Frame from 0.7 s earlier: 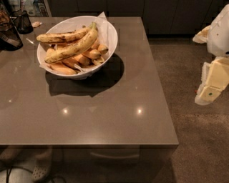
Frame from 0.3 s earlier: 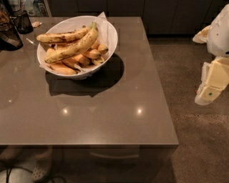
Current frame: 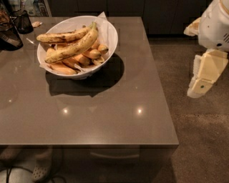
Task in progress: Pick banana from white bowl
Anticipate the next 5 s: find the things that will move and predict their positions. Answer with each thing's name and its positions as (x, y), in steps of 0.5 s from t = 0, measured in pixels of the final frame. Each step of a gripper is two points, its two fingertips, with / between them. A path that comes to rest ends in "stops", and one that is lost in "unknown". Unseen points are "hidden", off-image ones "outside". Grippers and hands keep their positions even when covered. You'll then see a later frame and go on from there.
robot gripper with cream fingers: (193, 95)/(185, 33) (174, 83)/(162, 27) (163, 77)/(150, 23) (154, 72)/(141, 19) (140, 64)/(126, 13) (134, 56)/(121, 4) (124, 48)/(114, 0) (113, 46)/(104, 1) (98, 48)/(92, 5) (83, 49)/(79, 9) (73, 47)/(70, 12)

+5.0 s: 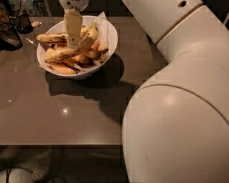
large spotted yellow banana: (75, 48) (75, 48) (75, 48) (75, 48) (75, 48) (75, 48) (75, 48) (75, 48) (75, 48) (75, 48) (77, 43)
robot gripper with cream fingers: (73, 47)/(70, 12) (71, 47)/(70, 15) (72, 51)/(70, 20) (73, 54)/(72, 29) (74, 56)/(72, 35) (73, 56)/(72, 37) (73, 56)/(72, 39) (74, 57)/(72, 41) (74, 58)/(73, 44) (74, 58)/(73, 45) (77, 53)/(76, 40)

